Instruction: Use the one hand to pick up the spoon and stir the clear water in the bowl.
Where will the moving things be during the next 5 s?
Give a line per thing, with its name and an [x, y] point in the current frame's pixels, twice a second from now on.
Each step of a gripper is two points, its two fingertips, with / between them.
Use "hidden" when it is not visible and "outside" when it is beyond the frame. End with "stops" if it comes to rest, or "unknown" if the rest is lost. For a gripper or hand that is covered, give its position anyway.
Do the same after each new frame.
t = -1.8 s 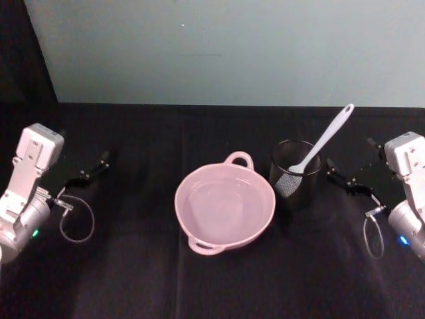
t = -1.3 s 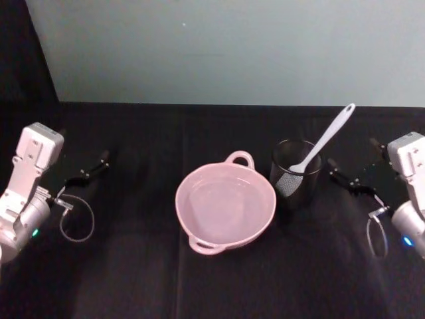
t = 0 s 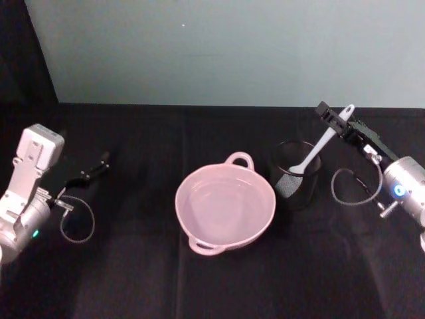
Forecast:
white spatula spoon: [313, 152] [313, 152] [314, 148] [313, 126] [309, 105] [304, 85] [297, 87] [258, 104] [221, 128] [219, 142] [217, 155]
robot's right gripper: [319, 107]/[344, 115] [325, 108]/[341, 115] [336, 111]/[342, 113] [329, 73]/[334, 72] [312, 33]/[317, 31] [311, 33]/[316, 31] [311, 33]/[316, 31] [251, 58]/[256, 55] [212, 90]/[216, 86] [206, 121]/[211, 118] [206, 128]/[210, 124]

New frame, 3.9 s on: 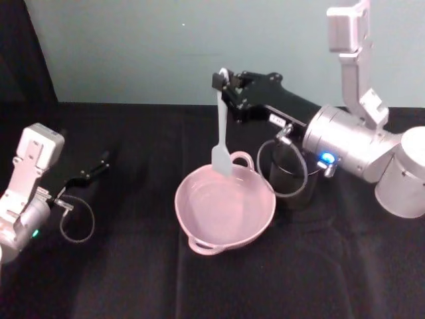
white spatula spoon: [222, 126] [220, 139] [218, 152] [216, 165] [208, 162] [215, 152] [216, 165] [216, 179] [197, 171] [231, 154] [244, 160]
robot's right gripper: [214, 82]/[219, 78] [207, 117]/[211, 113] [206, 128]/[210, 125] [206, 128]/[210, 125] [199, 123]/[204, 120] [205, 113]/[210, 110] [233, 116]/[237, 112] [203, 142]/[207, 138] [187, 132]/[191, 128] [232, 112]/[237, 109] [235, 124]/[240, 121]

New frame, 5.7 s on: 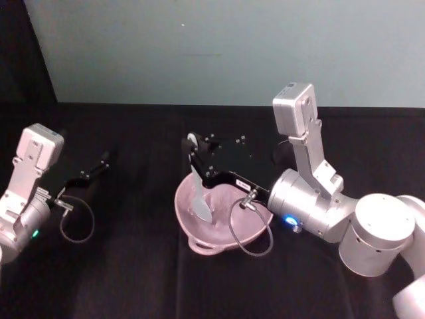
white spatula spoon: [198, 179] [211, 160] [229, 154] [225, 164] [207, 169] [211, 162] [236, 150] [241, 148] [215, 160] [198, 170] [213, 168]
robot's right gripper: [184, 144]/[188, 140] [206, 116]/[211, 113] [241, 105]/[246, 103] [221, 126]/[226, 122] [184, 138]/[188, 133] [198, 114]/[202, 112] [242, 99]/[247, 97] [246, 112]/[251, 110] [193, 139]/[197, 135] [190, 124]/[194, 122] [246, 104]/[250, 102]

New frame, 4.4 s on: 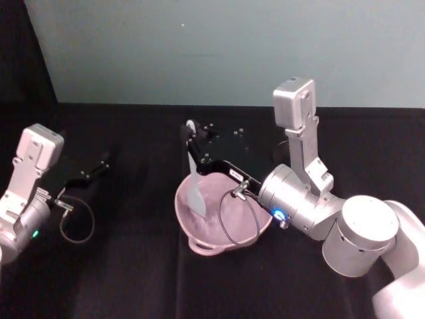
white spatula spoon: [195, 170] [210, 168] [226, 167] [235, 165] [216, 163] [222, 155] [247, 150] [245, 161] [238, 157] [232, 153] [245, 151]
robot's right gripper: [183, 130]/[188, 126] [235, 106]/[240, 105] [258, 108]/[263, 106] [220, 131]/[224, 128] [192, 132]/[197, 129] [222, 107]/[227, 105] [257, 103]/[262, 102] [228, 128]/[233, 125] [182, 141]/[187, 137] [208, 115]/[213, 113] [255, 104]/[260, 102]

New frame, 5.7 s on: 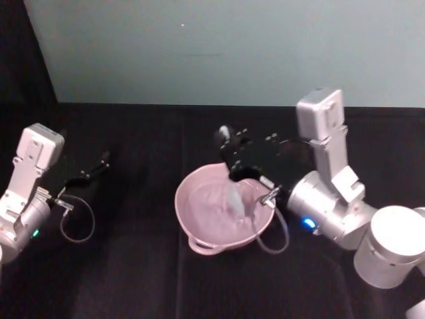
white spatula spoon: [231, 173] [193, 177] [218, 159] [245, 154] [238, 157] [216, 152] [194, 147] [227, 110] [277, 83] [301, 108] [301, 133]
robot's right gripper: [216, 136]/[221, 133] [180, 138]/[185, 135] [214, 112]/[219, 110] [254, 106]/[259, 104] [214, 135]/[218, 131] [172, 142]/[176, 138] [182, 104]/[187, 100] [219, 54]/[225, 51] [282, 32]/[288, 29] [307, 61]/[313, 60] [310, 89]/[315, 88]

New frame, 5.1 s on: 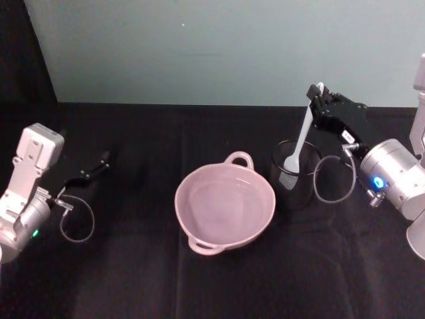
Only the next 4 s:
white spatula spoon: [301, 138] [303, 149] [310, 154] stops
robot's right gripper: [311, 91]/[316, 90] [317, 105]/[321, 105] [321, 113]/[337, 119] [324, 119]/[355, 124] [334, 158]/[371, 151] [337, 163]/[375, 148] [344, 157]/[384, 146] [344, 161]/[383, 150] [343, 160]/[383, 150]

